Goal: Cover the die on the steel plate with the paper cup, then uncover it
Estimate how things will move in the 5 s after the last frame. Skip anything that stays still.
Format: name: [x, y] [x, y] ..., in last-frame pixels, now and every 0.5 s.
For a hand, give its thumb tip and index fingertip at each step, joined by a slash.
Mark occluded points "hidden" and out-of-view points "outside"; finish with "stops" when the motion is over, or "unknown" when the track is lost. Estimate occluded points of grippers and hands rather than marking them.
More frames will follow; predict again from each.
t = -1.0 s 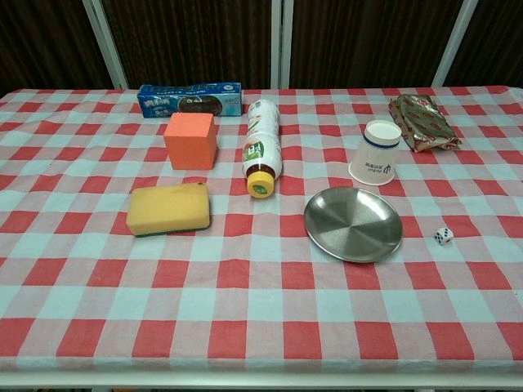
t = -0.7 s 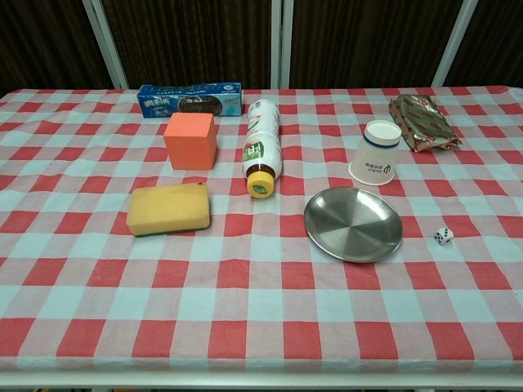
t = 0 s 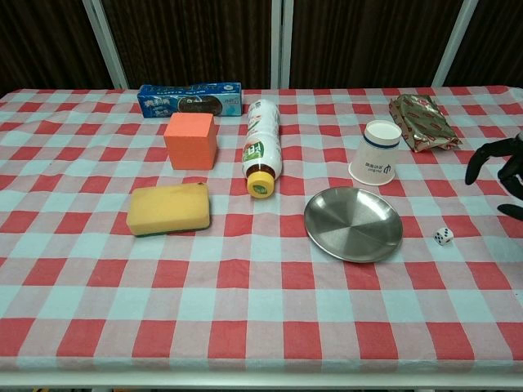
white die: [444, 236] [443, 236] [442, 235] [373, 212] [346, 220] [346, 220] [346, 220] [346, 220] [346, 220] hidden hidden
white paper cup: [375, 154] [375, 154] [375, 154] [375, 154] [375, 154] [375, 154] [375, 153] [371, 155] [364, 183] [353, 208] [346, 204]
five-fingered robot hand: [498, 207]/[468, 183] [458, 232]/[435, 215] [447, 240]/[435, 231] [378, 216]/[365, 207] [368, 195]/[323, 118] [400, 137]/[383, 63] [388, 149]/[380, 105] [376, 150]/[364, 127] [374, 180]/[350, 155] [362, 207]/[337, 180] [356, 202]/[332, 176]

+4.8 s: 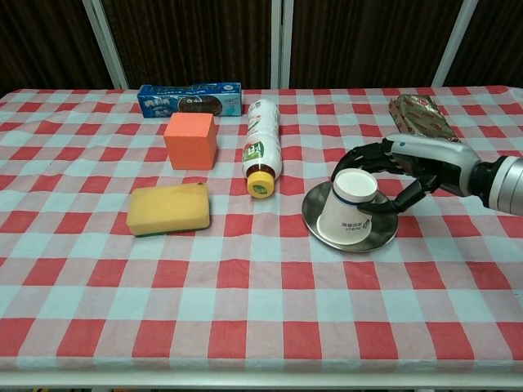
white paper cup: [348, 208] [344, 198] [342, 195] [343, 206] [344, 203] [346, 203] [348, 205] [352, 188] [350, 191] [350, 192] [364, 135]
five-fingered robot hand: [358, 207]/[333, 180] [353, 196]/[330, 170] [351, 194]/[329, 168] [354, 207]/[329, 180] [356, 203]/[330, 177] [359, 204]/[332, 177] [360, 206]/[334, 179] [363, 188]/[341, 162] [360, 191]/[338, 164] [360, 192]/[337, 165] [373, 134]/[355, 106]

